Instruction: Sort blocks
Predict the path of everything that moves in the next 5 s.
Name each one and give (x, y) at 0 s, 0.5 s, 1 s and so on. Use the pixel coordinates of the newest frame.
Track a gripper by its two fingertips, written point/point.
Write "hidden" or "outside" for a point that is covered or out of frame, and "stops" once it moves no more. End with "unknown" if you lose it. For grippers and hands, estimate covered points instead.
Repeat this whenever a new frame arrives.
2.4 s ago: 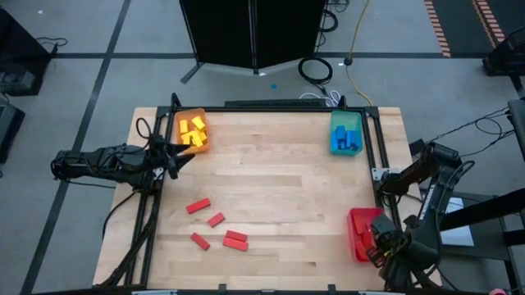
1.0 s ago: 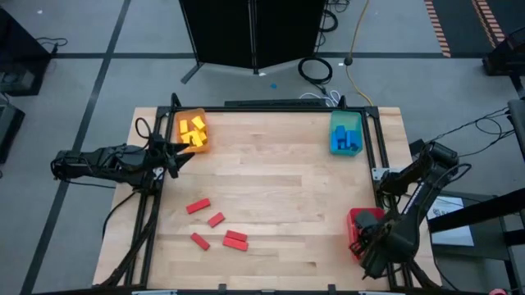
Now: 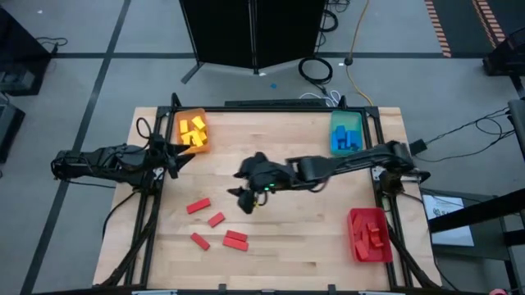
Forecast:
robot's right gripper: (228, 190)/(234, 176) (205, 211)/(206, 195) (210, 225)/(209, 211) (213, 224)/(211, 210) (215, 224)/(213, 210) (218, 225)/(216, 212) (221, 217)/(221, 213) (221, 211)/(221, 206) (247, 200)/(247, 195) (280, 199)/(280, 194) (302, 198)/(303, 192)

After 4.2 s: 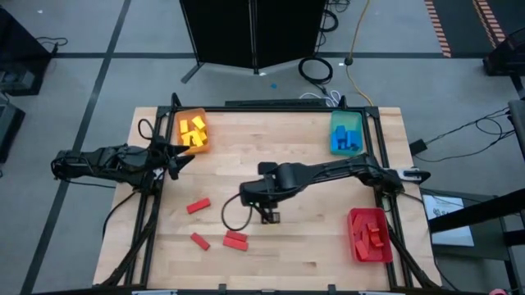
red block: hidden hidden (319, 218) (339, 232) (357, 236) hidden hidden hidden (366, 235) stops
robot's left gripper: (190, 148)/(195, 156) (190, 148)/(195, 156) (190, 148)/(195, 156) (190, 148)/(195, 156) (189, 147)/(195, 154) (189, 147)/(195, 154) (189, 147)/(195, 154) (189, 147)/(195, 154) (189, 147)/(195, 154) (190, 148)/(195, 155) (193, 162)/(197, 169)
robot's right gripper: (262, 198)/(262, 192) (289, 199)/(290, 193) (312, 206)/(313, 200) (339, 247)/(343, 242) (366, 244)/(371, 241) (363, 234)/(368, 232) (365, 233)/(370, 231) (363, 239)/(373, 234) (337, 217)/(344, 212) (264, 178)/(268, 169) (234, 185)/(237, 176)

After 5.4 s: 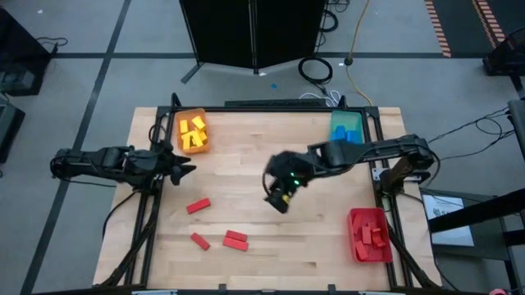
long red block: (198, 206) (198, 206) (198, 206) (198, 206) hidden hidden hidden hidden hidden hidden (239, 184)
robot's left gripper: (191, 161)/(197, 168) (200, 153)/(204, 158) (201, 171)/(207, 178) (190, 189)/(198, 200) (200, 190)/(206, 203) (199, 192)/(202, 205) (195, 197)/(198, 210) (201, 199)/(204, 212) (200, 201)/(203, 212) (202, 205)/(203, 210) (223, 197)/(225, 202)
robot's right gripper: (264, 199)/(268, 189) (316, 228)/(320, 216) (342, 255)/(347, 243) (339, 252)/(345, 240) (340, 250)/(346, 238) (347, 253)/(354, 242) (346, 257)/(353, 247) (344, 255)/(351, 245) (344, 255)/(351, 245) (343, 255)/(350, 244) (327, 229)/(336, 220)

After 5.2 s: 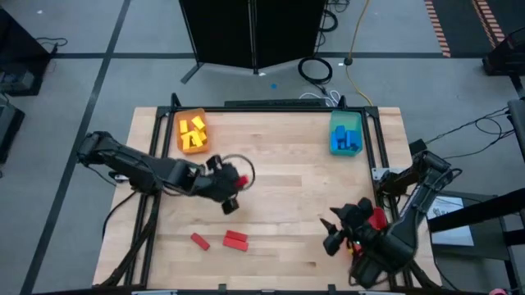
long red block: (239, 184) (256, 165) (255, 164) (253, 163) (252, 165) (251, 166) (250, 164) (249, 162) (249, 161) (302, 161) (342, 206)
robot's left gripper: (239, 182)/(241, 187) (258, 158)/(259, 164) (258, 157)/(259, 163) (256, 156)/(256, 163) (255, 160)/(254, 168) (255, 160)/(254, 168) (255, 160)/(254, 168) (256, 156)/(255, 171) (256, 151)/(254, 175) (230, 150)/(231, 172) (230, 166)/(234, 185)
robot's right gripper: (322, 217)/(331, 208) (292, 187)/(302, 178) (276, 186)/(283, 170) (259, 180)/(269, 158) (253, 178)/(261, 156) (251, 173)/(259, 151) (248, 169)/(250, 162) (247, 169)/(249, 162) (248, 168)/(250, 161) (302, 171)/(303, 165) (355, 222)/(358, 218)

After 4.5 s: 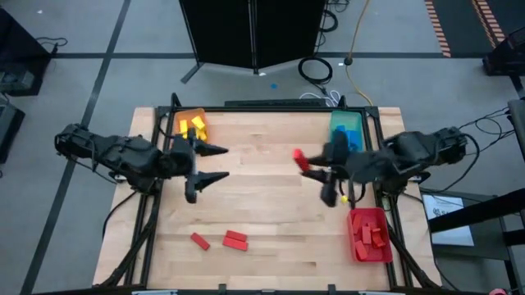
long red block: (302, 161) (342, 206) (357, 226) stops
red block: (200, 241) (200, 241) (200, 241) (200, 241) (200, 241) (200, 241) (200, 241) (200, 241) hidden hidden (246, 188)
robot's left gripper: (230, 150)/(231, 172) (230, 166)/(234, 185) (235, 170)/(239, 189) (228, 172)/(233, 190) (222, 198)/(222, 217) (200, 234)/(195, 253) (201, 235)/(195, 252) (204, 232)/(196, 247) (204, 235)/(200, 243) (207, 233)/(206, 237) (230, 201)/(230, 206)
robot's right gripper: (302, 171)/(303, 165) (355, 222)/(358, 218) (376, 234)/(380, 233) (363, 243)/(373, 239) (364, 248)/(379, 241) (364, 251)/(377, 242) (363, 251)/(377, 243) (362, 254)/(376, 246) (359, 262)/(373, 254) (352, 272)/(364, 265) (323, 214)/(326, 207)

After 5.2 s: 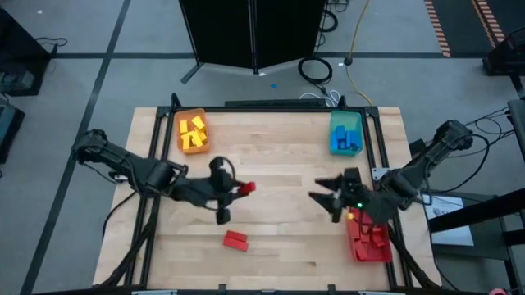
red block: (246, 188) (263, 171) (268, 178) (269, 178) (270, 178) (269, 176) (273, 173) (290, 167) (354, 211) hidden hidden
robot's left gripper: (246, 188)/(246, 193) (264, 171)/(265, 177) (270, 177)/(271, 183) (271, 178)/(271, 184) (272, 178)/(272, 184) (272, 177)/(272, 184) (271, 170)/(272, 185) (262, 175)/(263, 192) (240, 179)/(243, 196) stops
robot's right gripper: (311, 194)/(316, 183) (294, 169)/(302, 149) (270, 185)/(274, 161) (267, 187)/(271, 164) (266, 183)/(267, 166) (265, 177)/(266, 172) (265, 176)/(266, 170) (285, 169)/(286, 164) (352, 213)/(353, 210) (367, 229)/(370, 225) (366, 224)/(369, 222)

